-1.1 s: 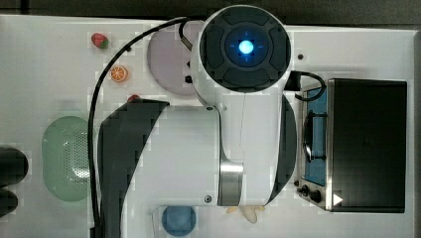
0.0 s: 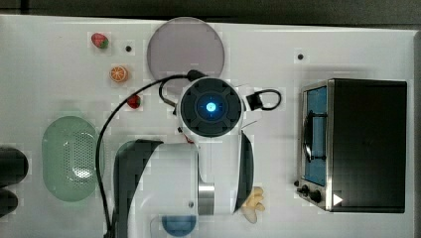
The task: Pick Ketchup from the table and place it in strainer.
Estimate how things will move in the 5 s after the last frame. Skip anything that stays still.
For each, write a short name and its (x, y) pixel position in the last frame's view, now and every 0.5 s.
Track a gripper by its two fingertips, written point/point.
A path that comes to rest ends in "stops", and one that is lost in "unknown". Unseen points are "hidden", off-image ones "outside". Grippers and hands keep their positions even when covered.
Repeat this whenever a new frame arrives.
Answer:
red ketchup bottle: (195, 140) hidden (195, 140) (194, 139) (194, 133) (195, 128) (170, 130) (126, 139) (82, 149) (73, 152) (76, 154)
gripper: (225, 133)/(190, 118) (217, 131)/(186, 132) (211, 130)/(184, 135) (209, 143)/(185, 147) (207, 135)/(189, 138) (212, 131)/(192, 135) (201, 129)/(178, 134) (146, 146)/(123, 149) (91, 157)/(68, 158) (76, 162)/(54, 160) (84, 164)/(51, 159)

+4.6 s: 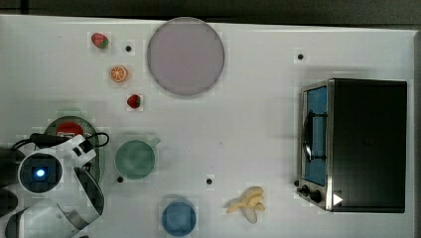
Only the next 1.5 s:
gripper: (78, 164)/(55, 161) (84, 161)/(51, 157) (101, 139)/(66, 131) (189, 130)/(157, 105)

